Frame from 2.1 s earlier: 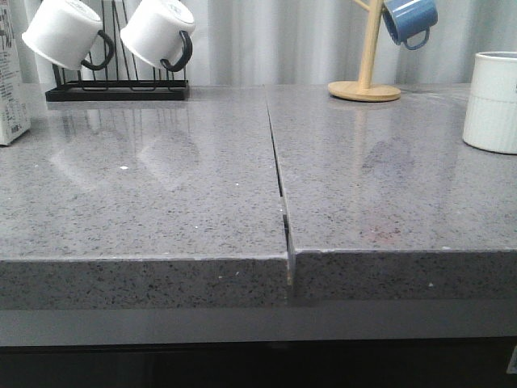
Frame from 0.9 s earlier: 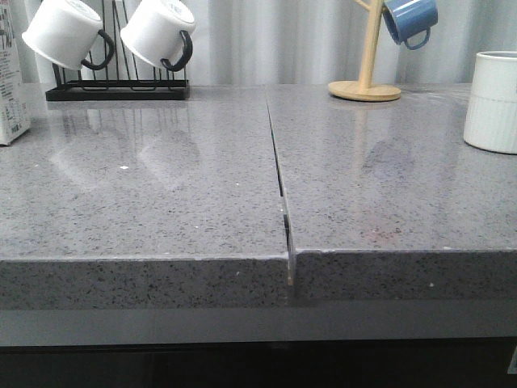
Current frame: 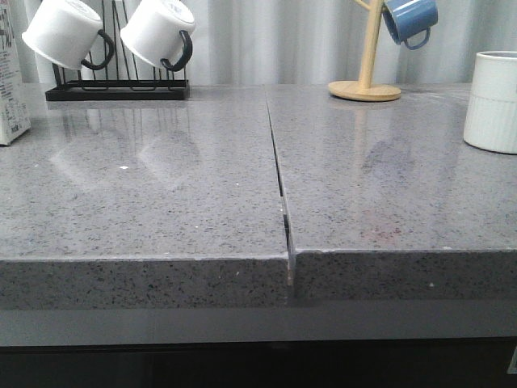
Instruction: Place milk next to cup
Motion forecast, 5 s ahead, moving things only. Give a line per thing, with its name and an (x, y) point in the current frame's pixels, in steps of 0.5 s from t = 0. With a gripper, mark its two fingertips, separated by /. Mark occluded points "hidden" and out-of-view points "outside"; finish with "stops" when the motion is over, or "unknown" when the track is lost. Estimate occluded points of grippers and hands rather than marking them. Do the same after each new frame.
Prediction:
white HOME mug: (494, 103) (494, 103) (494, 103) (495, 101) (487, 84) (427, 58) (334, 86) (279, 104) (279, 108) (279, 112) (279, 112)
robot's right gripper: outside outside outside outside outside (473, 67)/(477, 67) (363, 92)/(366, 92) (324, 117)/(328, 117) (322, 109)/(336, 109) (382, 81)/(399, 81) outside

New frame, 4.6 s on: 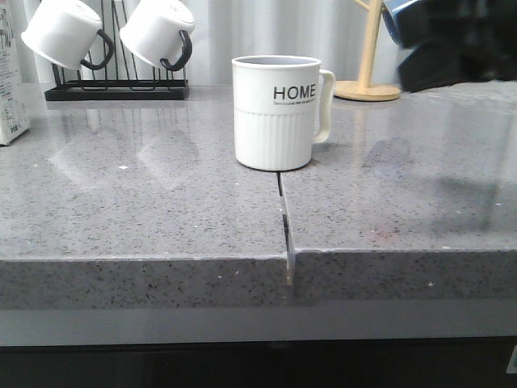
robot's left gripper: outside outside outside outside outside outside outside outside outside outside/(11, 77) outside/(25, 68)
robot's right gripper: (403, 73)/(420, 73) outside outside outside stops

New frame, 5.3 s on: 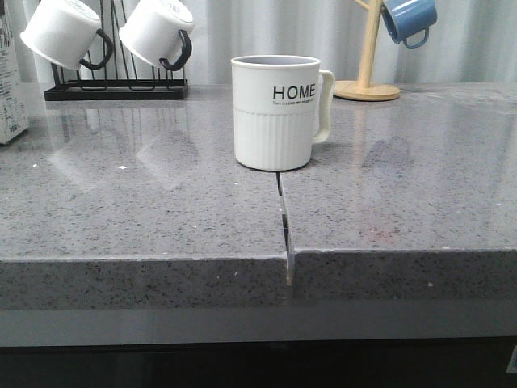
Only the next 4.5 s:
blue and white milk carton: (10, 79) (8, 75) (64, 61) (108, 57) (136, 66) (164, 75) (182, 80) stops
robot's left gripper: outside/(35, 56) outside/(34, 55) (52, 2)/outside (169, 24)/(211, 15) (213, 57)/(253, 49) (209, 58)/(260, 48) (202, 71)/(265, 60) (153, 52)/(217, 37) (2, 15)/(13, 16) outside

